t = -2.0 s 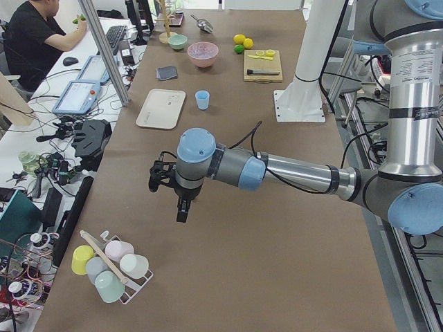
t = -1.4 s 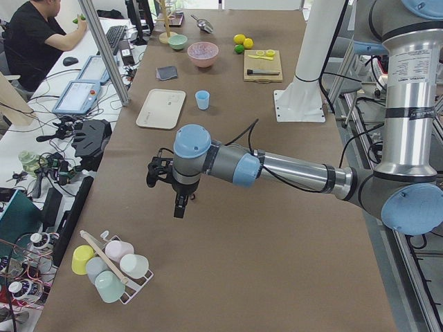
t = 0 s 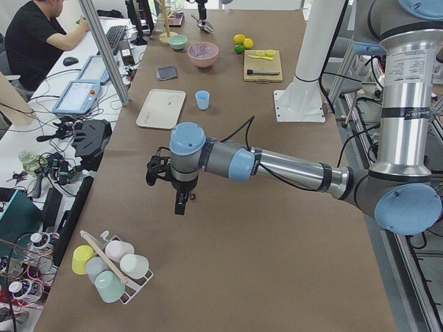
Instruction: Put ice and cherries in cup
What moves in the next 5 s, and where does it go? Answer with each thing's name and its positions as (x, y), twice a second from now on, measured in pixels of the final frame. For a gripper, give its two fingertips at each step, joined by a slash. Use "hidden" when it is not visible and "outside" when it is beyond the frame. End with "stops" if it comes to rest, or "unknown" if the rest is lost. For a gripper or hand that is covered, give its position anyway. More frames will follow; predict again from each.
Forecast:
clear ice cube: (206, 56) (206, 56) (206, 56) (206, 56) (206, 56) (206, 56) (206, 56) (206, 56) (203, 54) (201, 53) (202, 70)
robot's left gripper: (180, 211)/(185, 188) (185, 220)/(188, 196) (189, 224)/(191, 200) (186, 223)/(189, 199) (185, 223)/(188, 198) (183, 222)/(186, 197) (179, 220)/(182, 196) (175, 218)/(179, 194) stops
robot's right gripper: (203, 26)/(201, 21) (200, 56)/(197, 51) (195, 54)/(193, 49) (203, 54)/(202, 49) (207, 61)/(205, 56) (205, 59)/(203, 53) (206, 59)/(204, 54) (207, 59)/(206, 55) (208, 59)/(206, 56) (199, 54)/(198, 51) (196, 68)/(197, 64)

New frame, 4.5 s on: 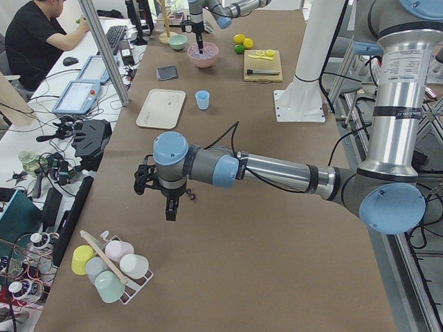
clear ice cube: (201, 53) (202, 69) (203, 86) hidden hidden hidden hidden hidden hidden hidden hidden
robot's left gripper: (173, 217)/(176, 193) (174, 218)/(177, 194) (176, 222)/(178, 198) (177, 227)/(178, 202) stops
robot's right gripper: (200, 54)/(199, 51) (196, 66)/(196, 62) (203, 89)/(203, 85) (203, 91)/(203, 87) (201, 90)/(202, 82) (193, 69)/(192, 61) (192, 55)/(189, 46) (198, 53)/(194, 44) (207, 51)/(199, 42) (209, 53)/(202, 46) (209, 52)/(203, 47)

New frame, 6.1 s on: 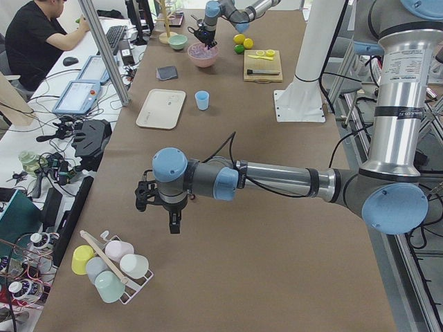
clear ice cube: (208, 48) (210, 64) (212, 78) (209, 86) (208, 91) hidden hidden hidden hidden hidden hidden
robot's left gripper: (176, 229)/(178, 204) (175, 228)/(177, 203) (175, 228)/(176, 203) (175, 228)/(176, 203) (175, 229)/(176, 204) (175, 229)/(177, 204) (176, 230)/(178, 205) (179, 211)/(183, 190) (180, 200)/(186, 182) (178, 200)/(185, 183) (182, 199)/(188, 183)
robot's right gripper: (208, 50)/(205, 48) (203, 54)/(202, 52) (210, 80)/(209, 78) (208, 90)/(208, 88) (204, 92)/(203, 90) (202, 91)/(202, 89) (198, 85)/(197, 79) (188, 39)/(187, 35) (197, 12)/(195, 7) (206, 2)/outside (208, 2)/outside

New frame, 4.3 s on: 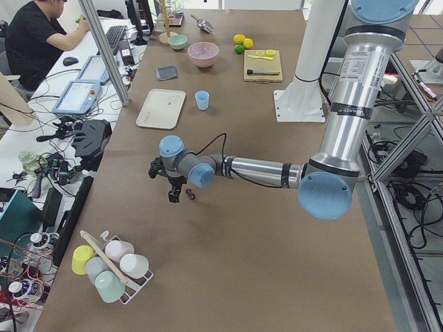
dark red cherries: (190, 194) (190, 194) (190, 194) (185, 181) (179, 164) (177, 129) (184, 114) (193, 103) (201, 93) (201, 95) (201, 97)
robot's left gripper: (177, 201)/(185, 184) (181, 198)/(187, 182) (185, 201)/(189, 189) (188, 196)/(189, 193) (176, 169)/(177, 166) (173, 131)/(173, 129) (178, 98)/(177, 96) (191, 92)/(190, 90) (197, 94)/(195, 90) (200, 102)/(195, 91) (181, 137)/(179, 123)

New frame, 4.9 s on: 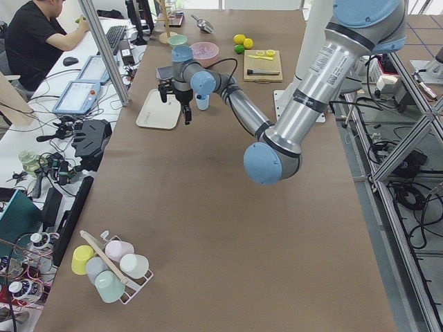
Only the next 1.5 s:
robot's left gripper: (187, 125)/(183, 112) (178, 193)/(178, 173) (197, 239)/(196, 213) (186, 248)/(189, 221)

